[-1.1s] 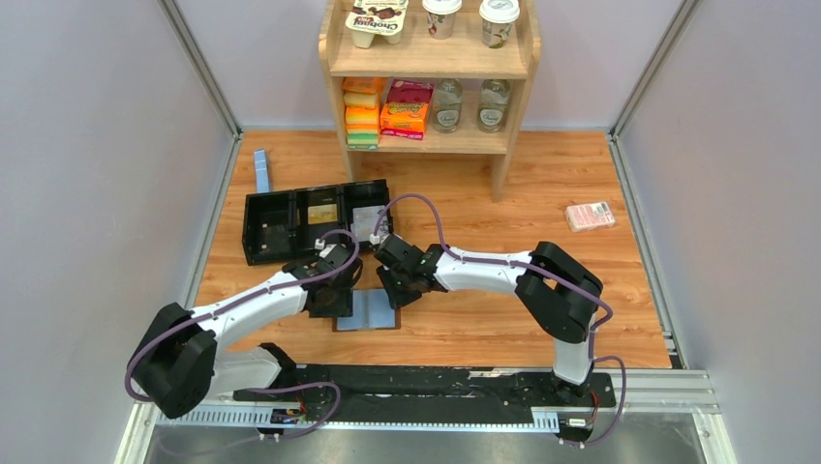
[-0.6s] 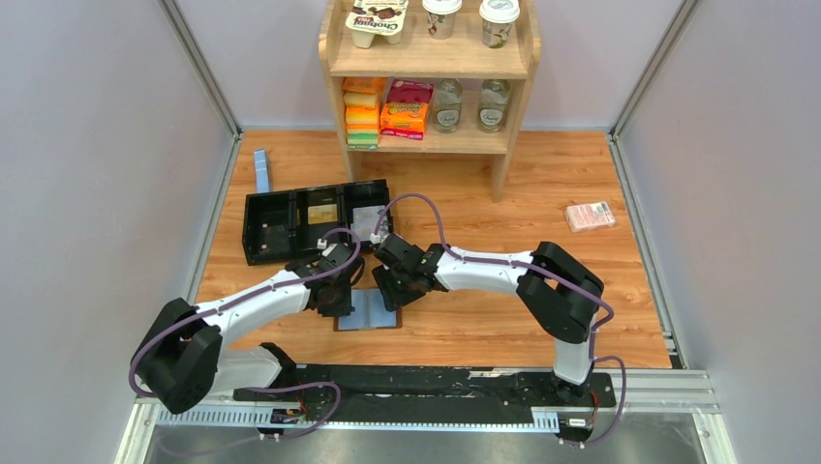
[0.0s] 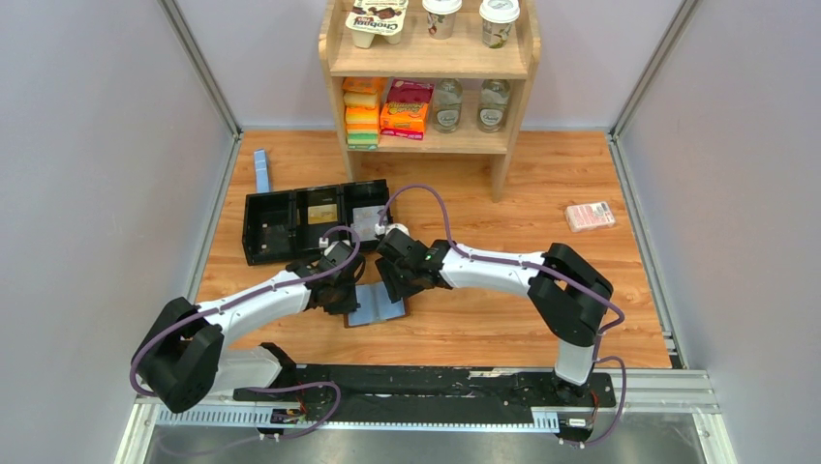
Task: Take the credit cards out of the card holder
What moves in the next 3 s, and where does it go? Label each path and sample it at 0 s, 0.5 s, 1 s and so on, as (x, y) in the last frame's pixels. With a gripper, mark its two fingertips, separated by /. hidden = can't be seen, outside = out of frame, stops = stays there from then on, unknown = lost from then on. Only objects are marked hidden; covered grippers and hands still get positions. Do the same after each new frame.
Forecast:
robot's left gripper: (350, 310)/(354, 310) (350, 310)/(354, 310) (352, 310)/(355, 309) (359, 308)/(361, 307) (366, 305)/(368, 305) (317, 282)/(342, 273) (207, 279)/(240, 261)
robot's right gripper: (391, 296)/(406, 289) (391, 291)/(408, 284) (388, 298)/(403, 292) (380, 303)/(386, 300) (377, 300)/(391, 293) (442, 238)/(478, 237) (553, 201)/(597, 217)

